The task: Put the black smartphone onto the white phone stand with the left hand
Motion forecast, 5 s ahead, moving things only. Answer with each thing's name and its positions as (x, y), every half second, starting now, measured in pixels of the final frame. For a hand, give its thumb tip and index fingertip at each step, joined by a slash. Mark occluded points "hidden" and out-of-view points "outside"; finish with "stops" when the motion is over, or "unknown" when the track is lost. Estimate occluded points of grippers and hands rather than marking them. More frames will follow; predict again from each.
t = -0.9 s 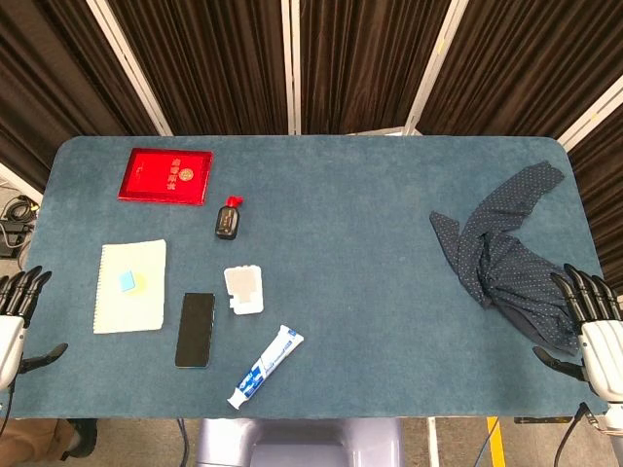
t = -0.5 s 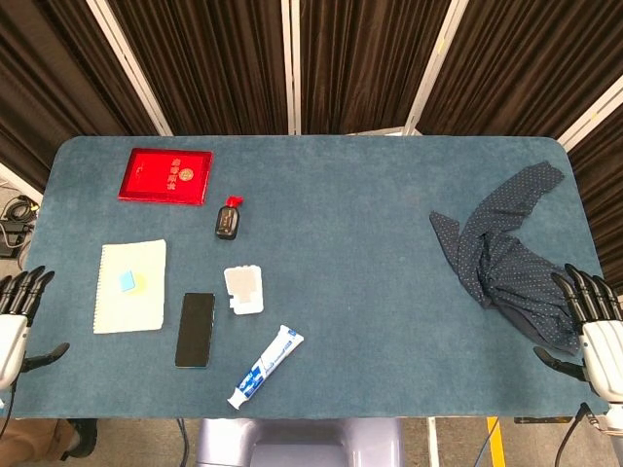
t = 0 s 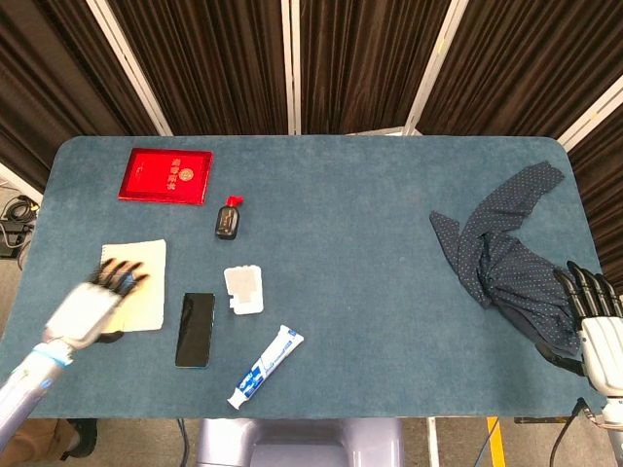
black smartphone: (195, 330) (195, 330) (195, 330) (195, 330) (198, 329) (200, 333) (193, 318) (192, 281) (217, 265) (234, 264) (239, 264)
left hand: (123, 334)/(149, 275) (173, 319)/(207, 296) (185, 329)/(223, 324) (183, 330)/(227, 330) (183, 331)/(231, 333) (183, 333)/(220, 339) (177, 317)/(214, 325) (175, 282)/(213, 280) (197, 270)/(238, 255) (213, 271)/(253, 250) (218, 271)/(258, 248)
right hand: (536, 344)/(554, 270) (532, 341)/(549, 268) (540, 341)/(556, 267) (546, 341)/(563, 266) (548, 341)/(567, 266) (546, 342)/(565, 267) (545, 343)/(565, 268) (548, 343)/(569, 269) (552, 343)/(575, 268) (554, 343)/(578, 268) (556, 342)/(582, 267)

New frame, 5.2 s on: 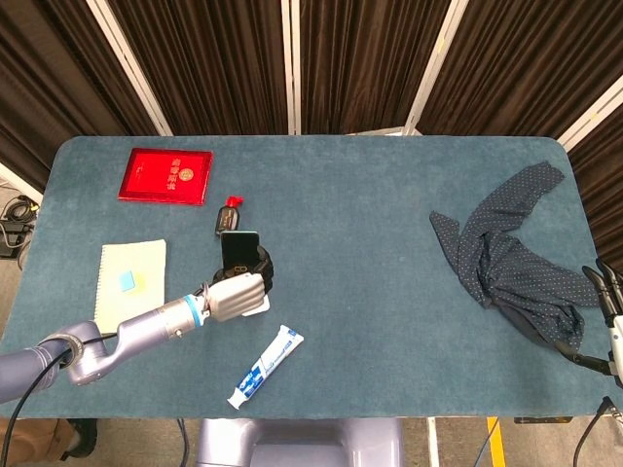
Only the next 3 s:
left hand: (220, 270)/(260, 247) (218, 270)/(257, 246) (223, 275)/(262, 252) (221, 277)/(271, 252) (225, 279)/(287, 257) (225, 278)/(258, 245) (154, 271)/(148, 202)

